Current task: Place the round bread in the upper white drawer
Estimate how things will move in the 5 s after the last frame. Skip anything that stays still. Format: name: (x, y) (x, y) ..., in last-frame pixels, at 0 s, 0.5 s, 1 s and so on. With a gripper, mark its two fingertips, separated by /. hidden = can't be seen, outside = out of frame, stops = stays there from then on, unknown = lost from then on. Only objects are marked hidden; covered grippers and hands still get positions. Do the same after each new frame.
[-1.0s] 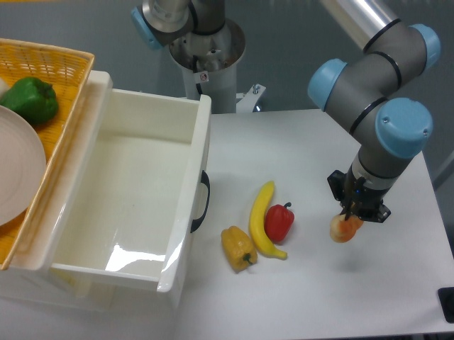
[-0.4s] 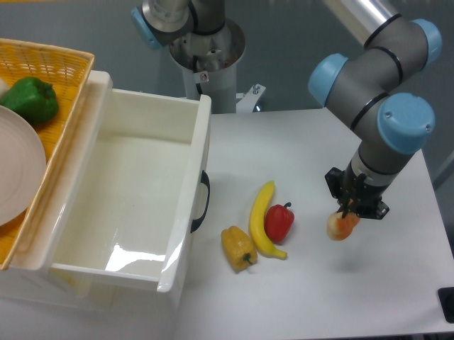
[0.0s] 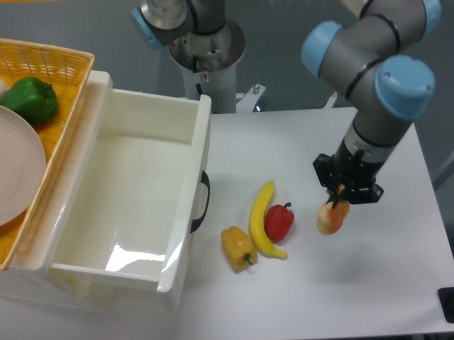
round bread roll: (332, 215) (302, 195) (239, 170) (168, 162) (150, 166) (127, 167) (127, 170) (132, 172) (136, 171) (134, 184) (131, 197)
gripper: (333, 203)/(333, 203) (299, 182)/(299, 182) (236, 156)/(236, 156) (163, 145)/(163, 145) (164, 159)/(135, 146) (166, 173)/(117, 154) (166, 173)/(117, 155) (168, 173)/(119, 155) (169, 172)/(120, 154) (242, 172)/(190, 159) (302, 180)/(256, 165)

